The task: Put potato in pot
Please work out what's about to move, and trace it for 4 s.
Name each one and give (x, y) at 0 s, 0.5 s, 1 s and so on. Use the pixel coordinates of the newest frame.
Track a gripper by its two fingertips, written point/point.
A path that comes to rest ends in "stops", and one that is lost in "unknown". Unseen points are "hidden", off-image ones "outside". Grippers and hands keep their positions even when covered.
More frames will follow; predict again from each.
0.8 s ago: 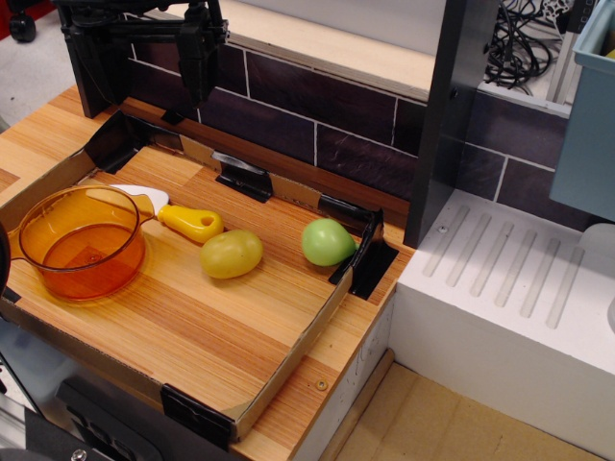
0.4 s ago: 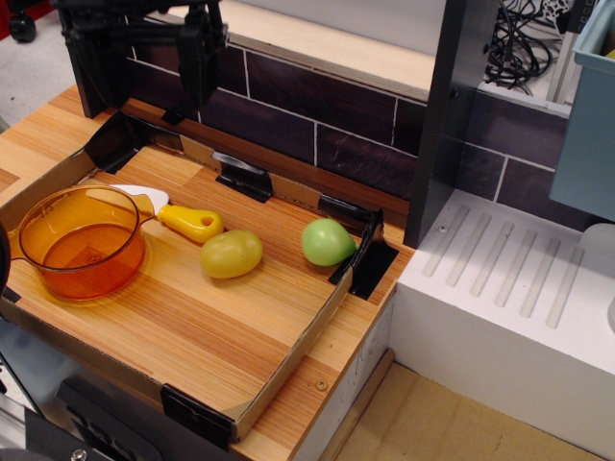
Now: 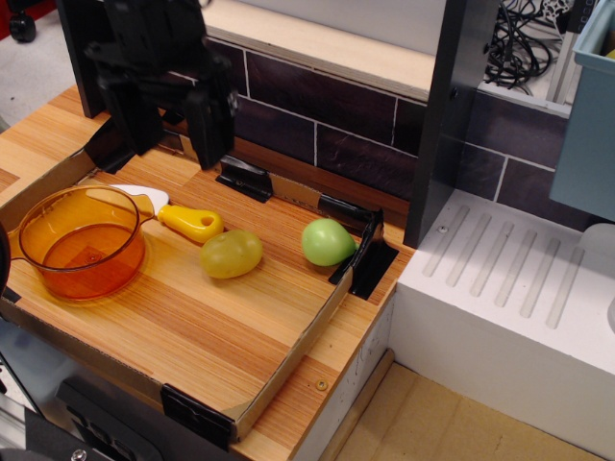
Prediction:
yellow potato: (232, 254) (232, 254) (232, 254) (232, 258) (232, 262) (192, 212) (102, 197) (82, 231) (95, 244)
black gripper: (146, 149)/(209, 165) (191, 206)/(240, 239) (207, 240)/(253, 275) (209, 249)/(251, 281) (211, 258)/(250, 288) (172, 215)/(214, 237) (85, 199)/(126, 222) (62, 226)/(101, 248) (67, 205)/(112, 227)

